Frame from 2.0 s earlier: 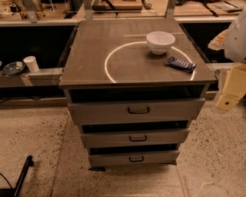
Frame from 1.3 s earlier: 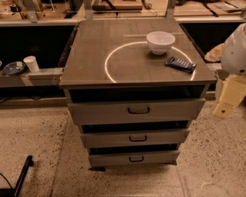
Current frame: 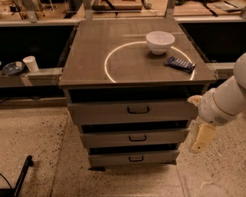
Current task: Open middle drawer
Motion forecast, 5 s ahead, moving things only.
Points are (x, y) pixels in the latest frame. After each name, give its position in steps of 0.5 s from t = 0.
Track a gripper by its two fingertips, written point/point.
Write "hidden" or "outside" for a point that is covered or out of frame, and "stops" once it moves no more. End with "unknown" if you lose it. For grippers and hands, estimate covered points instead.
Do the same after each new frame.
robot gripper: (188, 100)/(193, 151) (184, 109)/(187, 159) (181, 115)/(181, 162) (179, 119)/(182, 166) (177, 129)/(184, 171) (174, 128)/(180, 167) (166, 126)/(172, 162) (162, 128)/(167, 158) (160, 132)/(164, 155) (163, 134)/(169, 160) (169, 143)/(178, 175)

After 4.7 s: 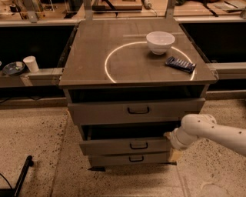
gray drawer with black handle: (135, 140) (135, 140) (135, 140) (135, 140) (135, 140) (135, 140) (135, 141) (135, 144) (135, 149) (136, 153) (136, 157)
robot gripper: (164, 134)/(171, 161) (171, 148)/(181, 183) (171, 147)/(182, 187) (168, 139)/(177, 182) (161, 135)/(170, 174) (159, 134)/(165, 170) (158, 135)/(164, 169) (158, 140)/(165, 170) (162, 149)/(169, 179) (167, 159)/(175, 189) (170, 169)/(180, 195)

